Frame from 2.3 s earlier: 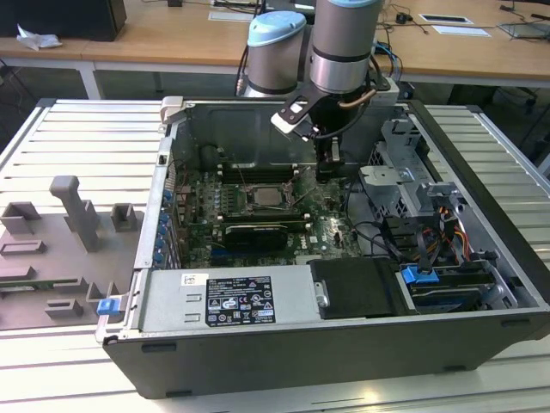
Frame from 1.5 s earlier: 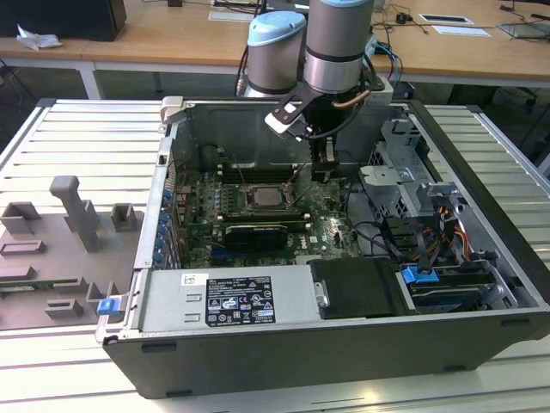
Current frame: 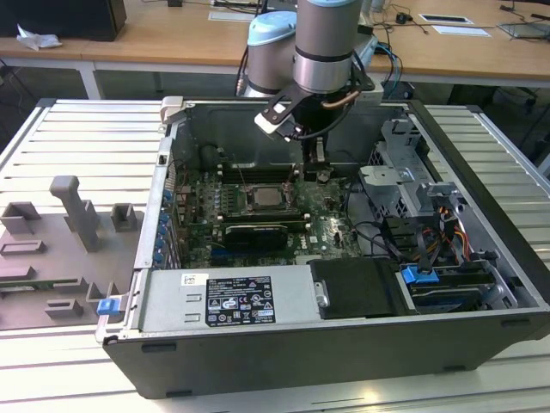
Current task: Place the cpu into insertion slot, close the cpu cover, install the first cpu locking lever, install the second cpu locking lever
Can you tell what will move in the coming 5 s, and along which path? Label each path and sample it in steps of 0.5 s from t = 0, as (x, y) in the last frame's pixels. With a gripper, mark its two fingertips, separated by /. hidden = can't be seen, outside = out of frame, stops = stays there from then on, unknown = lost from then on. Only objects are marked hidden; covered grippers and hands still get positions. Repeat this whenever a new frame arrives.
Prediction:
metal CPU socket cover: (291, 182) (284, 185) (270, 193) (269, 195) stops
gripper: (313, 181)/(313, 181) (302, 182)/(302, 182) (293, 182)/(293, 182) (288, 184)/(288, 184) (283, 185)/(283, 185) (276, 186)/(276, 185) (271, 186)/(271, 186) stops

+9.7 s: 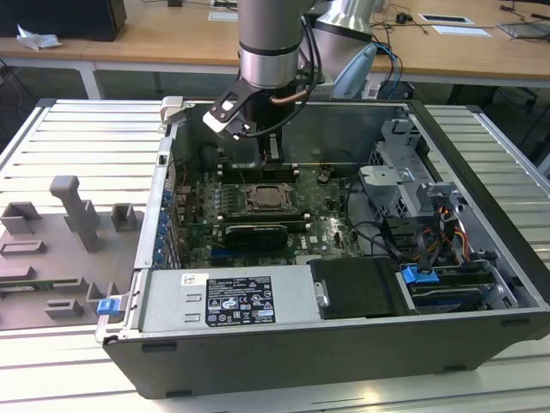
gripper: (268, 180)/(268, 179) (268, 179)/(268, 178) (268, 177)/(268, 177) (269, 175)/(269, 175) (269, 172)/(269, 171) (269, 167)/(269, 167) stops

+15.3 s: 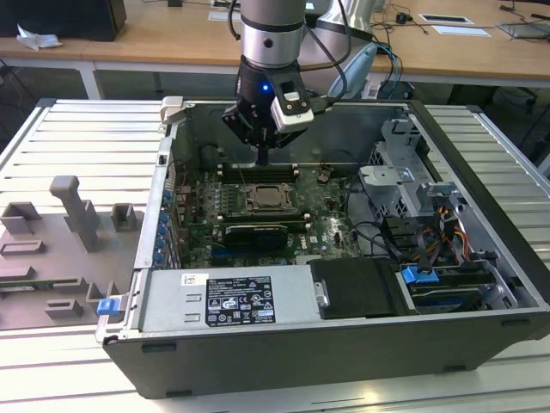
gripper: (263, 166)/(262, 166) (262, 166)/(262, 166) (262, 166)/(262, 166) (262, 166)/(262, 166) (262, 166)/(262, 166) (262, 166)/(261, 166) (261, 166)/(261, 166) (260, 166)/(260, 166) (260, 166)/(260, 166) (257, 167)/(257, 167) (248, 168)/(248, 168)

